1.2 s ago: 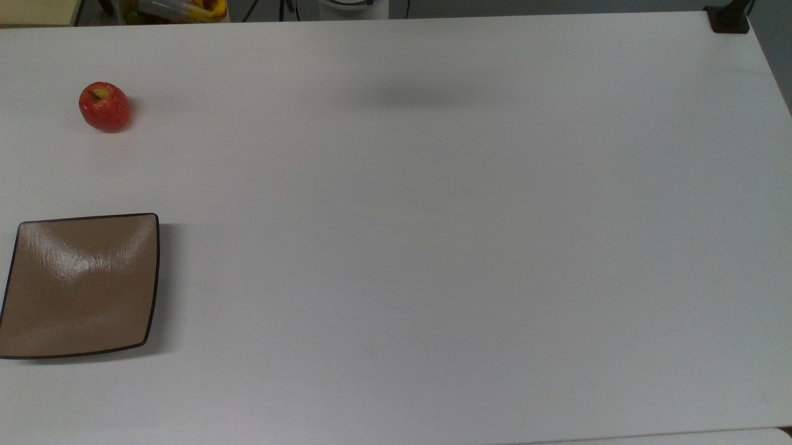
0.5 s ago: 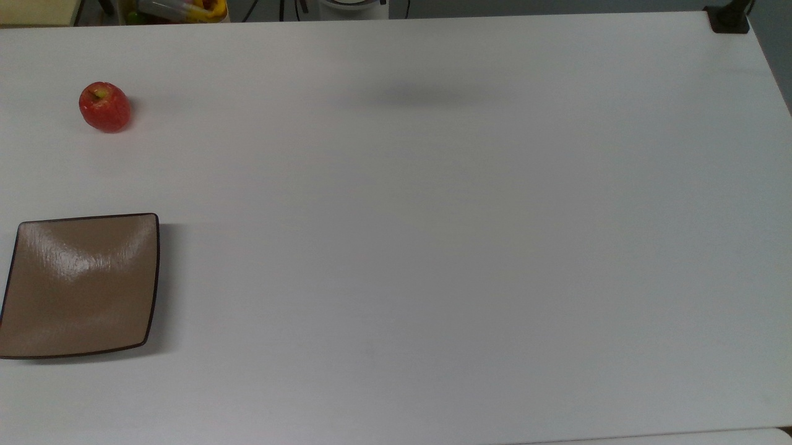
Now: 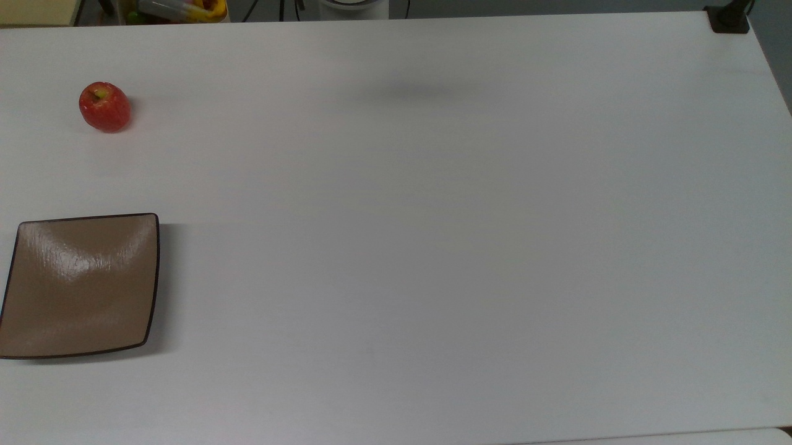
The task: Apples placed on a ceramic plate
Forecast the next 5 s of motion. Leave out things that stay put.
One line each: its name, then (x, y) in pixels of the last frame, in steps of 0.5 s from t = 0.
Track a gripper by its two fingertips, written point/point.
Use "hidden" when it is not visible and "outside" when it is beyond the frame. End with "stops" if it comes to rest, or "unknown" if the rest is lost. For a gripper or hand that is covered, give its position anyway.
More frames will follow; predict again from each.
red apple: (105, 108) (105, 108) (105, 108) (105, 108) (105, 108) (105, 108) (105, 108) (106, 108) (109, 106) (110, 94) (114, 61)
gripper: (303, 7)/outside outside outside (74, 21)/(136, 26) (72, 55)/(130, 58) (72, 89)/(128, 93) (70, 100)/(125, 104) (80, 105)/(134, 107) (89, 108)/(131, 109) (90, 98)/(134, 98) (95, 55)/(142, 52)

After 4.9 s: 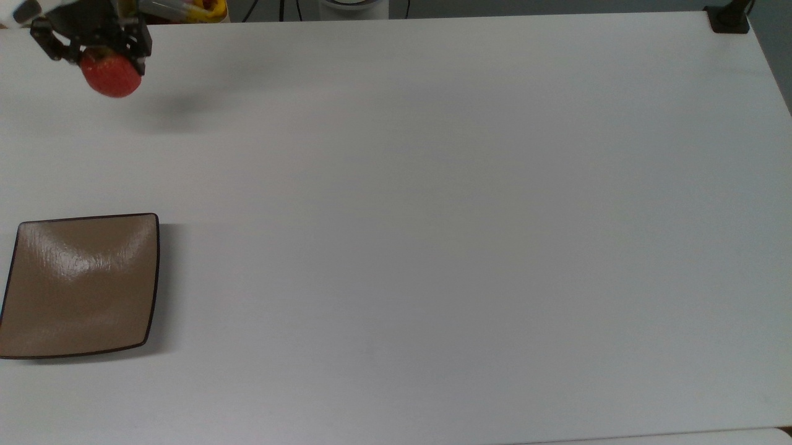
red apple: (110, 69) (123, 41) (101, 79) (58, 177) (57, 249) (75, 274) (82, 283) (82, 287) stops
gripper: (91, 73)/(138, 72) (104, 43)/(154, 38) (82, 81)/(136, 78) (31, 183)/(86, 187) (34, 250)/(86, 256) (57, 276)/(105, 283) (56, 274)/(119, 284) (23, 253)/(91, 266) (38, 138)/(108, 150) outside outside

